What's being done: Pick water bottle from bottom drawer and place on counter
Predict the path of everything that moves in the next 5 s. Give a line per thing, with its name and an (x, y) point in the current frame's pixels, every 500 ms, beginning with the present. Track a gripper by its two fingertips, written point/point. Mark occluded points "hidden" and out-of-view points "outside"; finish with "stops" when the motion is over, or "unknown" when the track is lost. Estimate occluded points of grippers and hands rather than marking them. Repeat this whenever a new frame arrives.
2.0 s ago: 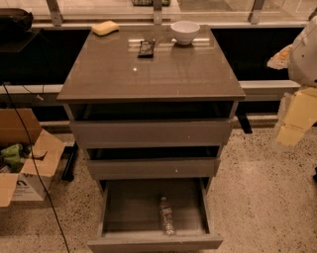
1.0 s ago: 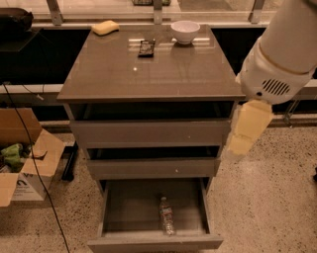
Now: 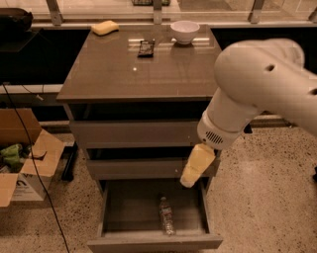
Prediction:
robot gripper: (185, 184)/(207, 131) (183, 190)/(206, 142) (178, 192)/(205, 154) (171, 192)/(202, 165) (164, 193)/(200, 177) (163, 198)/(204, 190) (162, 205)/(207, 200) (162, 204)/(206, 201) (159, 199)/(204, 204) (156, 198)/(198, 208) (152, 201)/(192, 212)

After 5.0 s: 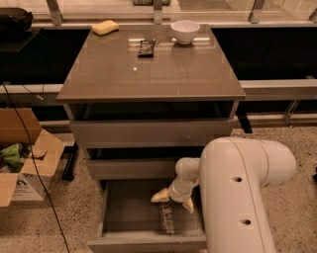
robot gripper: (152, 201)/(192, 212) (153, 202)/(191, 217) (156, 200)/(191, 217) (155, 199)/(190, 217) (153, 200)/(187, 218) (150, 201)/(184, 220) (149, 203)/(181, 221) (152, 206)/(182, 224) (157, 211)/(174, 222) (161, 212)/(175, 222) (166, 212)/(176, 220)

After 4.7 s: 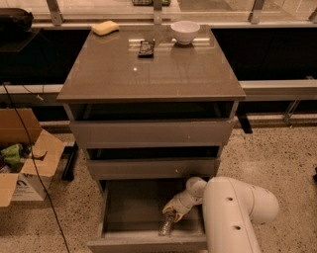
clear plastic water bottle: (169, 217) (173, 218) (178, 218) (183, 217) (196, 208) (222, 188) (245, 161) (259, 139) (257, 134) (242, 108) (228, 81)
robot gripper: (163, 212)/(175, 222) (167, 212)/(177, 219) (172, 211)/(179, 216) (177, 209)/(182, 211) (189, 202)/(193, 200) (213, 185)/(223, 179) (236, 160)/(250, 152) (249, 141)/(265, 130) (247, 137)/(262, 125) (231, 111)/(244, 97) (216, 85)/(226, 69)

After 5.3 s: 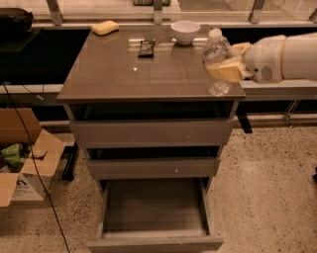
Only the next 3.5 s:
clear plastic water bottle: (218, 63) (208, 52) (197, 40) (191, 43) (177, 50) (171, 52) (164, 55) (163, 54)
robot gripper: (206, 68)/(214, 51) (196, 57)/(204, 40) (187, 45)/(193, 29) (181, 48)/(187, 33) (168, 55)/(173, 41) (163, 59)/(168, 44) (159, 63)/(162, 48) (156, 61)/(160, 47)

